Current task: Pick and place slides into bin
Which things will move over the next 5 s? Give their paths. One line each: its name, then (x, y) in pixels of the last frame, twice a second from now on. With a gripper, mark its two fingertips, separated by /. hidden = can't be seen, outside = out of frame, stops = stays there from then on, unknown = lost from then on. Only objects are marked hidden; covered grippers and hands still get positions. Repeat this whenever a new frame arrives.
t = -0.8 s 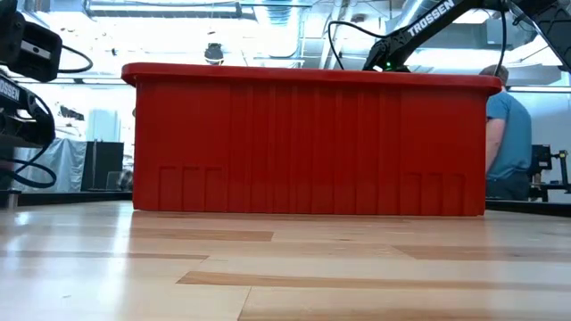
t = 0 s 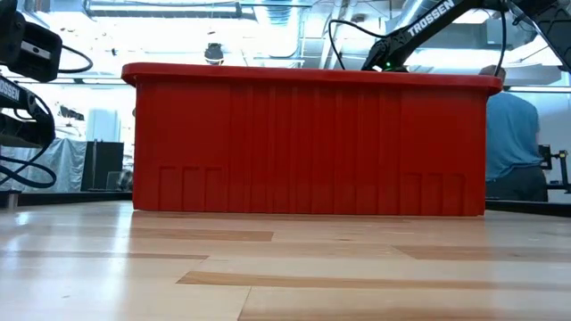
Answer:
robot's right gripper: (378, 160)/(373, 164) (372, 151)/(367, 153) (371, 124)/(367, 126) (352, 58)/(352, 60) outside outside outside outside outside outside outside

